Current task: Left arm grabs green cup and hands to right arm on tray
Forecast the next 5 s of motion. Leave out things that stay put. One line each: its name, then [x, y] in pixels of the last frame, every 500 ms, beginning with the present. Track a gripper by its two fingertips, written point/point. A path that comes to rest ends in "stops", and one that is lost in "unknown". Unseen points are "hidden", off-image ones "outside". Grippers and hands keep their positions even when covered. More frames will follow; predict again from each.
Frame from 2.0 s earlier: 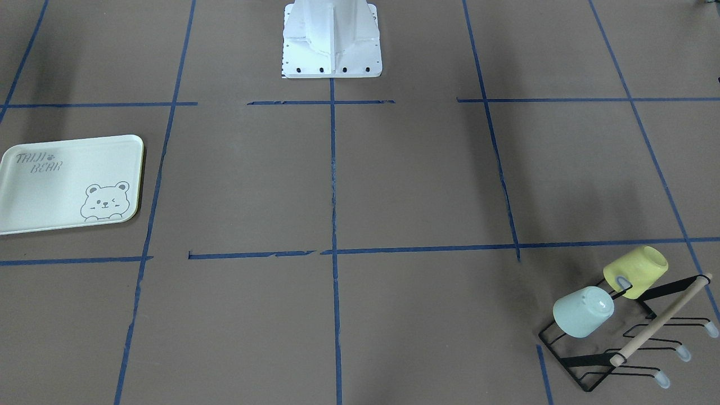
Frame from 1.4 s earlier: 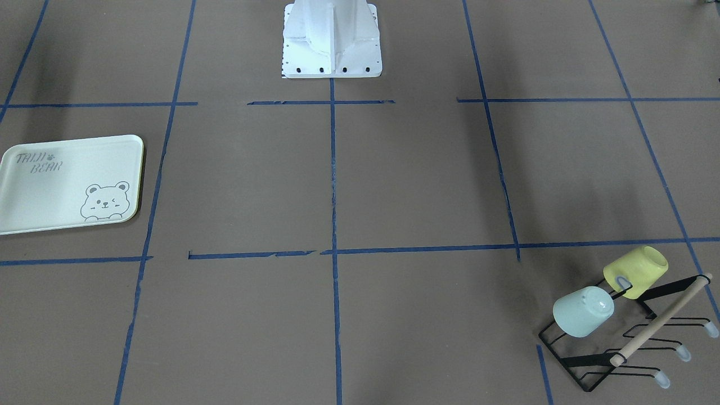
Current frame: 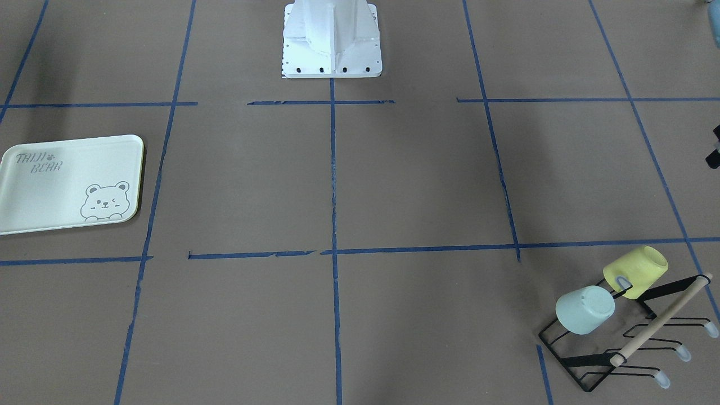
pale green cup: [585, 309] [583, 311] [583, 312] [583, 312] [583, 312] [583, 313] [584, 316] [603, 306] [623, 285] [584, 261] [544, 238]
robot's left gripper: outside/[702, 172] [681, 234]/[625, 232] [648, 287]/[596, 287] [624, 298]/[573, 299] [618, 302]/[570, 303] [611, 304]/[568, 304] [609, 306]/[574, 306] [623, 301]/[588, 301] [662, 272]/[626, 271] [644, 242]/[614, 244] [579, 226]/[554, 227]
robot's right gripper: outside outside outside outside outside outside outside outside outside outside [4, 127]/outside

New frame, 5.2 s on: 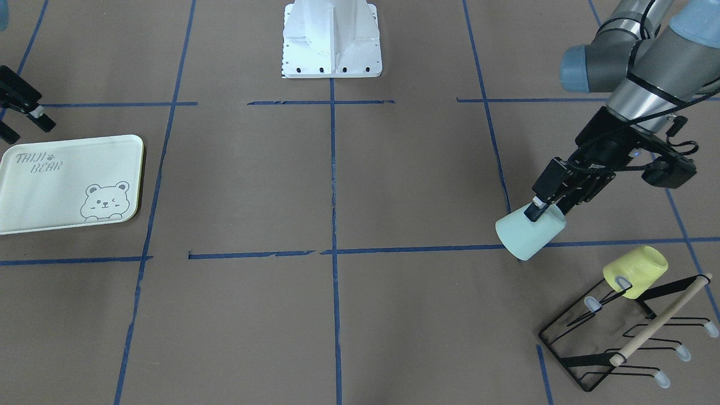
pale green cup: [530, 230] [466, 187] [415, 144] [388, 103] [373, 75] [364, 56] [356, 39] stops
robot's left gripper: [555, 218]/[533, 218] [479, 182]/[463, 178] [426, 138]/[414, 130] [398, 99]/[389, 85] [392, 69]/[388, 53] [378, 50]/[374, 35] [373, 46]/[369, 31] stops
robot's right gripper: [43, 132]/[8, 144] [139, 112]/[115, 132] [211, 67]/[196, 98] [285, 14]/[278, 55] outside/[303, 40] outside/[310, 41] outside/[327, 43] [341, 1]/[334, 45] [351, 11]/[344, 45] [355, 27]/[352, 39] [355, 31]/[354, 33]

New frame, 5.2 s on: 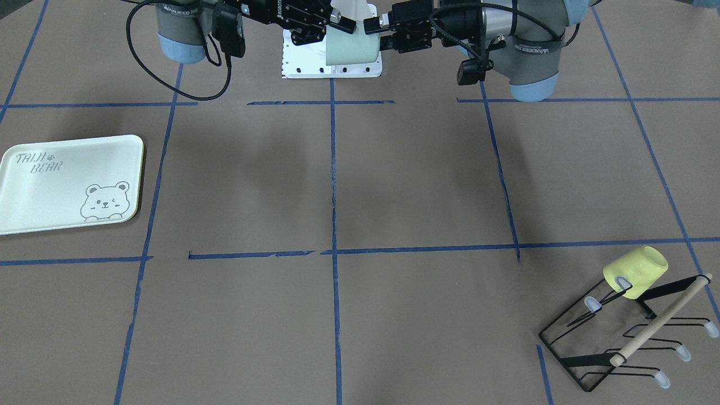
pale green cup: [352, 42] [348, 51] [328, 81] [260, 144] [146, 160] [71, 166] [31, 163] [35, 167] [46, 173] [56, 177] [60, 178]
robot's left gripper: [370, 46]/[365, 28] [385, 79]/[381, 62] [412, 157]/[399, 149] [485, 204]/[458, 204] [610, 214]/[572, 209] outside/[690, 176] outside outside stops
robot's right gripper: [355, 30]/[354, 33] [354, 30]/[354, 32] [344, 69]/[343, 70] [284, 144]/[282, 145] [171, 165]/[169, 166] [64, 162]/[61, 162] [39, 160]/[36, 160] [41, 166]/[39, 166] [63, 176]/[61, 176] [74, 183]/[71, 183] [89, 173]/[59, 177]

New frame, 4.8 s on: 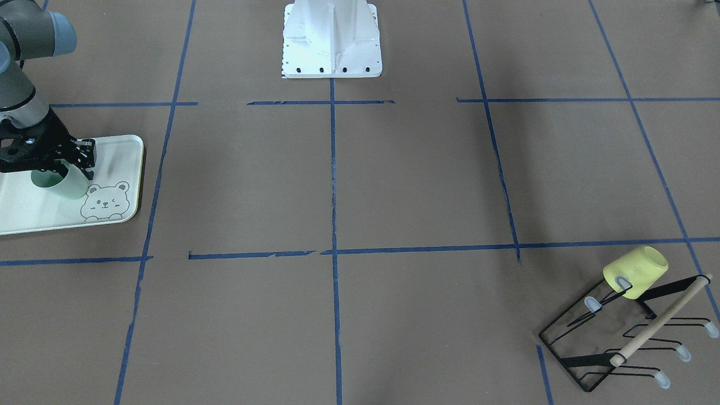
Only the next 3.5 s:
robot's right gripper: [83, 180]/[68, 182] [65, 164]/[19, 171] outside outside outside stops

